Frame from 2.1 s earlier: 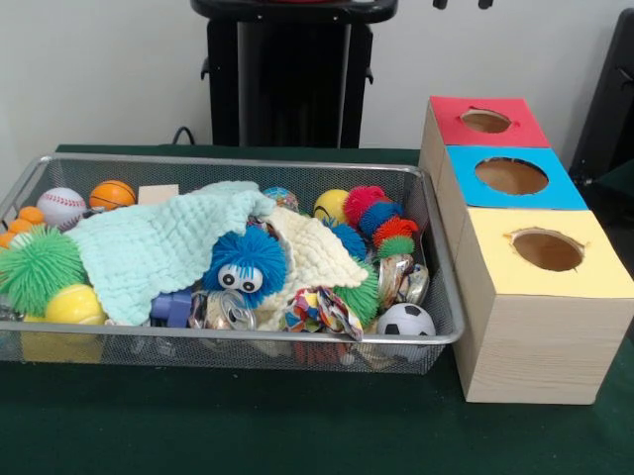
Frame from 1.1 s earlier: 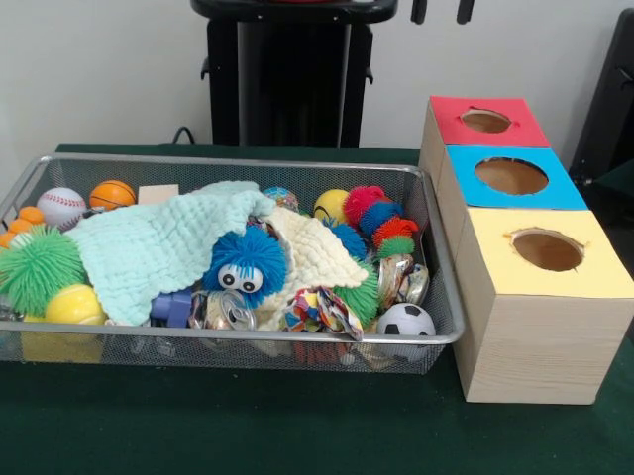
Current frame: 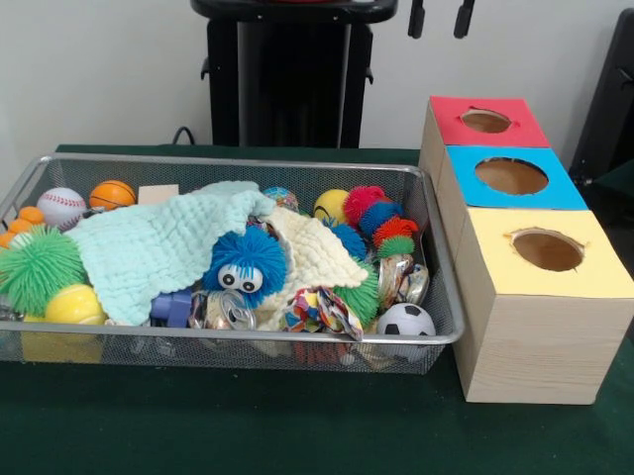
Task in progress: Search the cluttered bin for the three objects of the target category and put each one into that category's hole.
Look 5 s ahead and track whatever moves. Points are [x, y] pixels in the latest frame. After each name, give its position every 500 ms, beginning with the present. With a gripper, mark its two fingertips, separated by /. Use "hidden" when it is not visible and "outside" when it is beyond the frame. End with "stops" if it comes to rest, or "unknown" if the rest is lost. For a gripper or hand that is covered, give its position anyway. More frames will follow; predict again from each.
robot gripper: [414, 38]/[460, 38] [402, 32]/[450, 33] [387, 37]/[436, 39] [380, 56]/[431, 58] [363, 81]/[413, 83] [335, 103]/[385, 106] [314, 121]/[363, 125] [299, 138]/[346, 141] [289, 150]/[334, 153] [286, 163]/[330, 164] [297, 162]/[341, 163]

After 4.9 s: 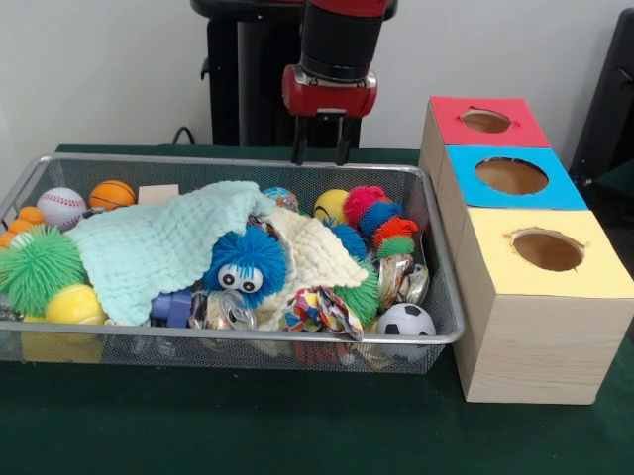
robot gripper: [297, 163]/[341, 164] [298, 156]/[342, 158] [306, 155]/[350, 156] [339, 164]/[382, 164] [338, 184]/[382, 184] [335, 194]/[380, 192] [316, 189]/[362, 190] [297, 177]/[344, 181] [295, 164]/[340, 168] [303, 182]/[346, 185] [285, 206]/[327, 206]

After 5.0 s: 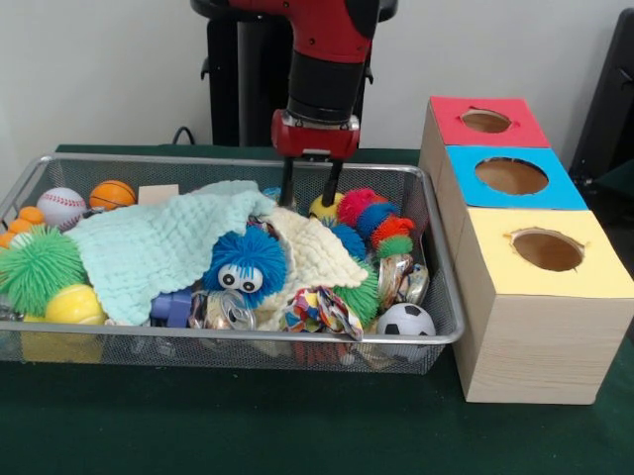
robot gripper: [285, 206]/[327, 206] [277, 221]/[318, 223] [286, 217]/[328, 222] [297, 175]/[343, 179] [271, 142]/[323, 148] [259, 166]/[310, 175] [216, 201]/[267, 210] [159, 213]/[213, 225] [146, 235]/[202, 245] [173, 247]/[228, 254] [198, 225]/[250, 230]

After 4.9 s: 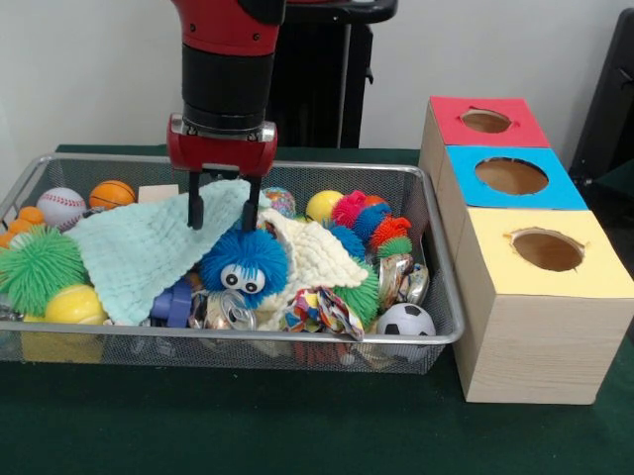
mint green cloth: [158, 240] [160, 237] [168, 243] [186, 239] [202, 229] [253, 173] [320, 101] [361, 69] [372, 86] [371, 142] [358, 180]
crumpled polka-dot paper: [256, 228] [256, 228] hidden hidden [293, 208] [317, 141] [373, 45] [414, 4] [419, 22] [415, 83] [405, 134]
blue puffer ball with eyes: [245, 265] [245, 265] [246, 267] [257, 269] [262, 268] [258, 267] [253, 268] stops
robot gripper: [195, 228]/[248, 233] [209, 215]/[260, 218] [230, 237]/[275, 240] [266, 245]/[290, 248] [283, 217]/[301, 222] [302, 135]/[324, 137] outside outside [399, 15]/[427, 15] [395, 82]/[420, 79] [386, 135]/[409, 131]

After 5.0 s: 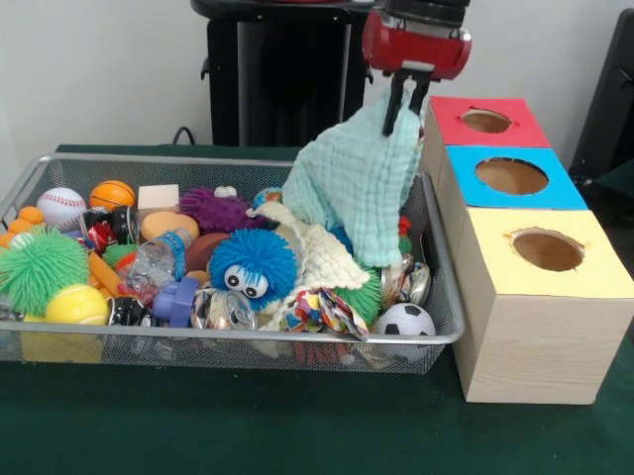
mint green cloth: [358, 180] [352, 197] [350, 197] [349, 196] [359, 202] stops
crumpled polka-dot paper: [405, 134] [399, 195] [397, 195] [389, 198] [396, 210] stops
robot gripper: [386, 135]/[409, 131] [362, 161]/[406, 164] [351, 155]/[395, 163] [313, 147]/[362, 154] [265, 129]/[314, 138] [258, 114]/[309, 122] [215, 141]/[269, 147] [188, 192]/[245, 199] [200, 215]/[254, 221] [221, 225]/[272, 230] [236, 232]/[287, 233]

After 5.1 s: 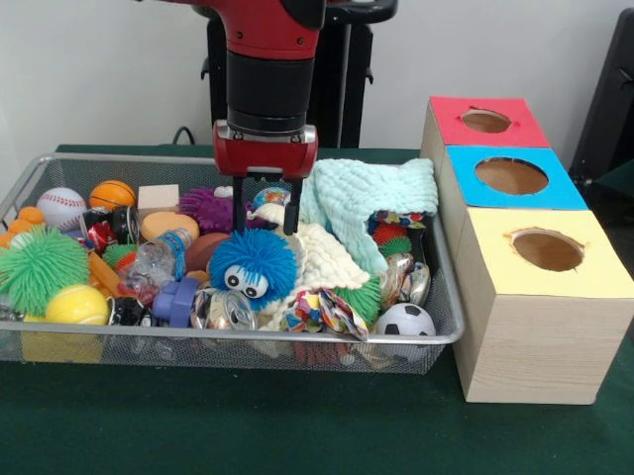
robot gripper: [239, 233]/[290, 234] [267, 238]/[319, 238] [275, 246]/[331, 246] [274, 250]/[332, 250] [275, 250]/[333, 250] [286, 258]/[344, 257] [285, 276]/[340, 274] [252, 282]/[306, 280] [233, 270]/[289, 269] [207, 255]/[265, 256] [178, 244]/[237, 247]

